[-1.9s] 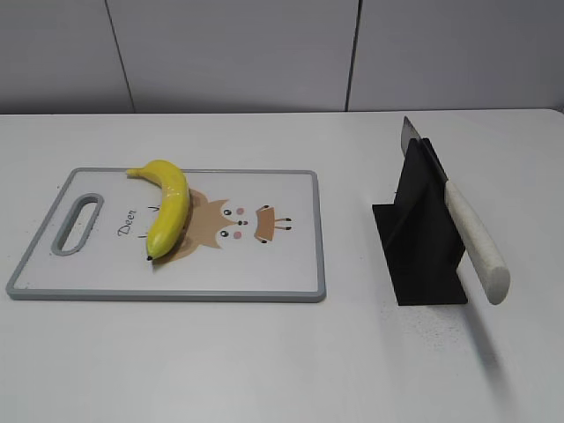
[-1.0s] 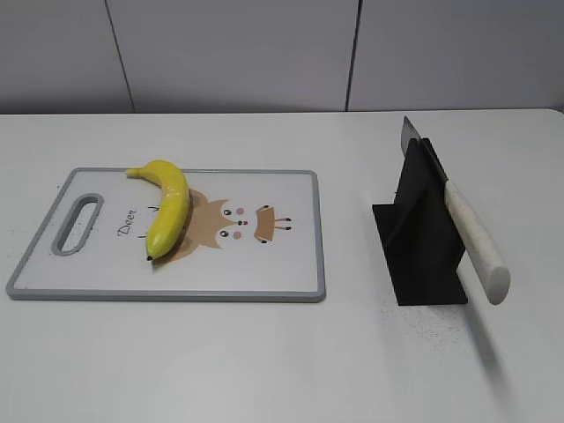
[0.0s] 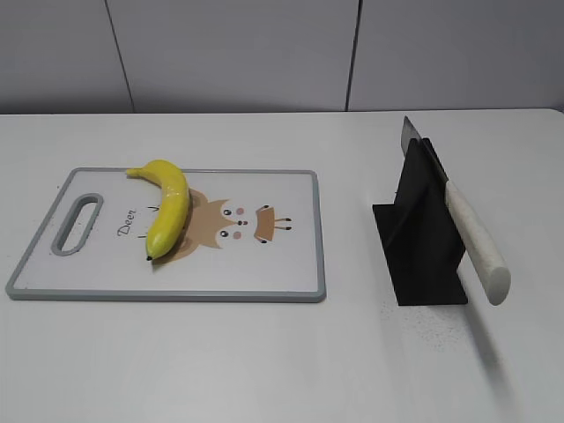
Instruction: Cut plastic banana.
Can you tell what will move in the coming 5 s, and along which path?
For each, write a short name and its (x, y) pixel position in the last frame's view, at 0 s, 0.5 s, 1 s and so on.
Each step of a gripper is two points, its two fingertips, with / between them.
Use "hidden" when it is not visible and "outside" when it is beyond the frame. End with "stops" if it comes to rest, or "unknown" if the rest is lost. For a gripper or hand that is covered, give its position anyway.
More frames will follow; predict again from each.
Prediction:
white-handled kitchen knife: (451, 203) (451, 203) (451, 203) (451, 203) (451, 203) (451, 203) (451, 203) (451, 203) (451, 203) (451, 203) (462, 193)
robot's right gripper: outside outside outside outside (489, 232)/(555, 223) (456, 252)/(509, 247) (448, 267)/(498, 264) (449, 268)/(492, 267) (464, 273)/(483, 273) (464, 274)/(484, 274) (476, 269)/(497, 268)

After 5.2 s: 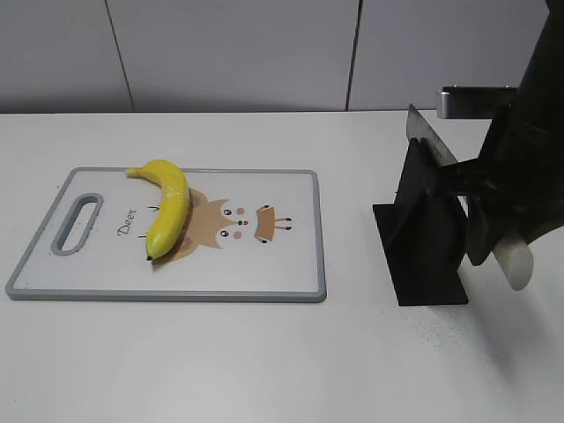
white-handled kitchen knife: (466, 190) (462, 142) (427, 86) (379, 57) (296, 61) (235, 101) (197, 140) (174, 156) (172, 156) (172, 152) (179, 149)
robot's left gripper: outside outside outside outside outside outside outside outside outside/(1, 160) (96, 82)/(99, 135) (101, 110)/(103, 140)
robot's right gripper: (476, 255)/(497, 255) (472, 206)/(493, 206) (456, 149)/(473, 145) (444, 115)/(453, 105) (400, 93)/(400, 80) (329, 137)/(328, 126) (292, 171)/(291, 159) (284, 175)/(282, 163) (283, 174)/(281, 162) (280, 170)/(278, 158) (290, 167)/(287, 156)

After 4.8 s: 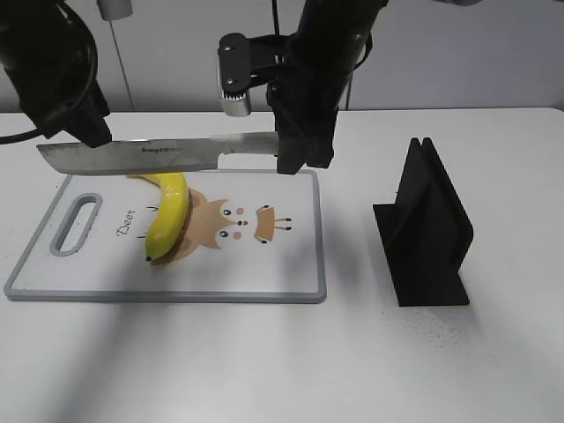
white-handled kitchen knife: (177, 152) (182, 144) (183, 138) (171, 130) (171, 133) (174, 140) (188, 155) (200, 167) (202, 171) stops
robot's left gripper: (101, 110)/(103, 143) (105, 109)/(106, 139) (114, 117)/(116, 146) (109, 131)/(111, 158) (110, 135)/(112, 152) (114, 145)/(114, 146) (132, 165)/(132, 166) (147, 187)/(147, 188) (152, 197)/(152, 198) stops
robot's right gripper: (285, 168)/(283, 157) (288, 155)/(286, 143) (285, 150)/(282, 138) (272, 143)/(270, 131) (272, 161)/(270, 149) (273, 158)/(271, 147) (278, 162)/(276, 151) (278, 176)/(276, 165) (280, 184)/(278, 173) stops

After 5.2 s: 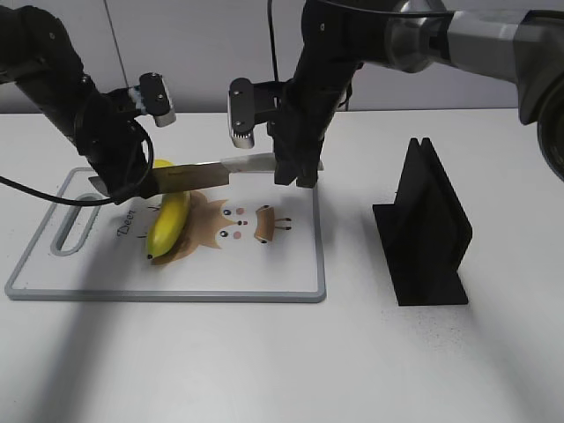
white-handled kitchen knife: (204, 174) (205, 175) (205, 176) (205, 176) (190, 164) (182, 156) (180, 151) (180, 135) (176, 63) hidden hidden
robot's left gripper: (153, 197)/(153, 198) (153, 199)/(153, 200) (154, 200)/(154, 202) (154, 199)/(154, 201) (138, 190)/(138, 191) (126, 161)/(126, 163) (120, 124)/(126, 163) (87, 63)/(99, 109) outside/(5, 13) outside outside
robot's right gripper: (279, 184)/(277, 173) (280, 190)/(278, 179) (280, 190)/(278, 179) (279, 189)/(277, 179) (273, 185)/(271, 175) (272, 156)/(270, 145) (273, 157)/(271, 147) (272, 151)/(271, 141) (271, 102)/(273, 91) outside (335, 45)/(351, 41)

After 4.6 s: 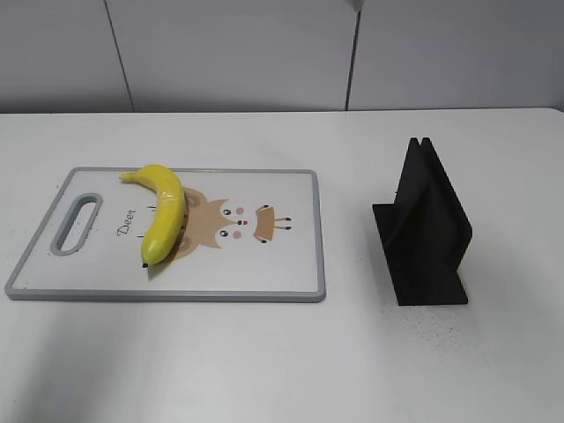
white-handled kitchen knife: hidden hidden hidden (420, 130) (447, 142) (474, 155) (486, 166) (473, 176) (463, 184) (456, 189) (450, 194)
robot's right gripper: outside (344, 61)/(360, 57) (388, 112)/(406, 108) (438, 196)/(458, 193) (469, 252)/(490, 250) (509, 229)/(532, 228) (491, 230)/(514, 229) (476, 243)/(497, 242) (466, 240)/(486, 238) (456, 247)/(476, 245) (430, 241)/(491, 234)

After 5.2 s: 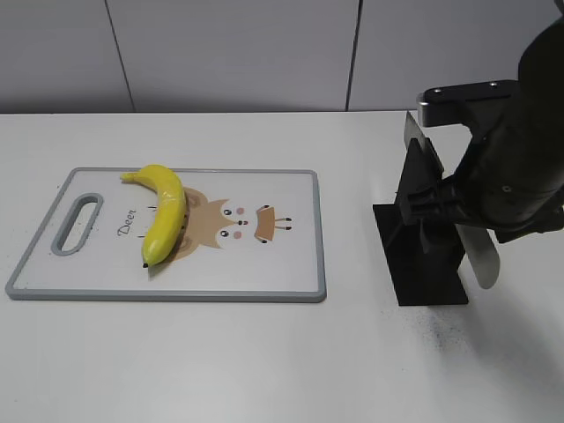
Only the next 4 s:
robot's right gripper: (427, 241)/(495, 232) (454, 140)/(523, 127) (509, 169)/outside outside outside outside stops

